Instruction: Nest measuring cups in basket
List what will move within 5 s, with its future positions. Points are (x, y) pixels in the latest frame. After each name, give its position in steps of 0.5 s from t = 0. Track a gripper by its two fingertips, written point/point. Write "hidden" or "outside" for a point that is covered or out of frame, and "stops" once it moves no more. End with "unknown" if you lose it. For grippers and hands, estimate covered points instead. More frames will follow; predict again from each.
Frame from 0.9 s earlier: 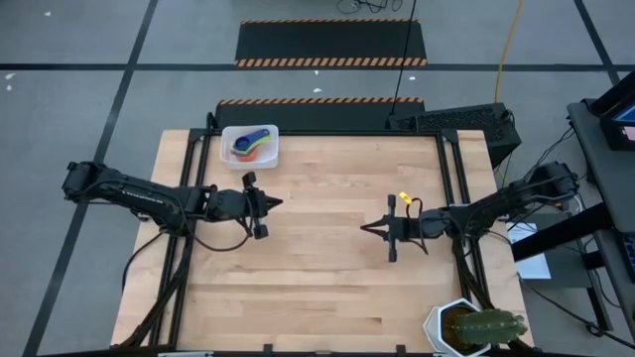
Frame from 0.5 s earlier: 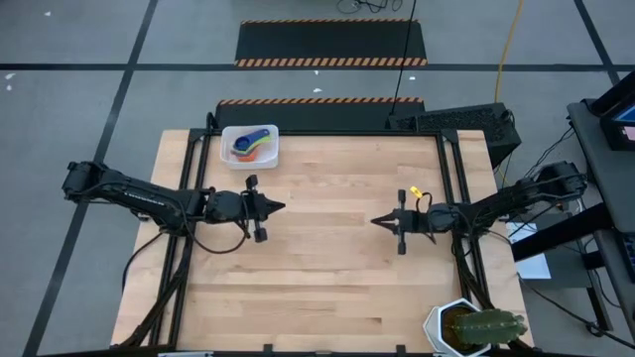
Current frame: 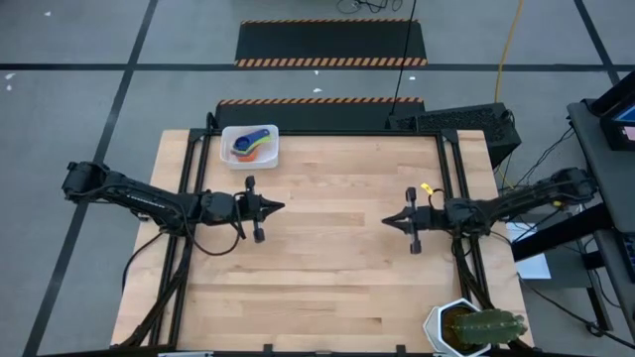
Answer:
robot's left gripper: (285, 206)/(285, 206) (285, 206)/(285, 206) (285, 208)/(285, 210) (283, 207)/(283, 209) (283, 207)/(283, 209) (280, 209)/(280, 211) (268, 214)/(268, 216) (261, 218)/(261, 220) (252, 218)/(252, 220) (247, 212)/(247, 214) (248, 210)/(248, 212)
robot's right gripper: (382, 221)/(382, 221) (394, 217)/(394, 217) (402, 207)/(402, 207) stops

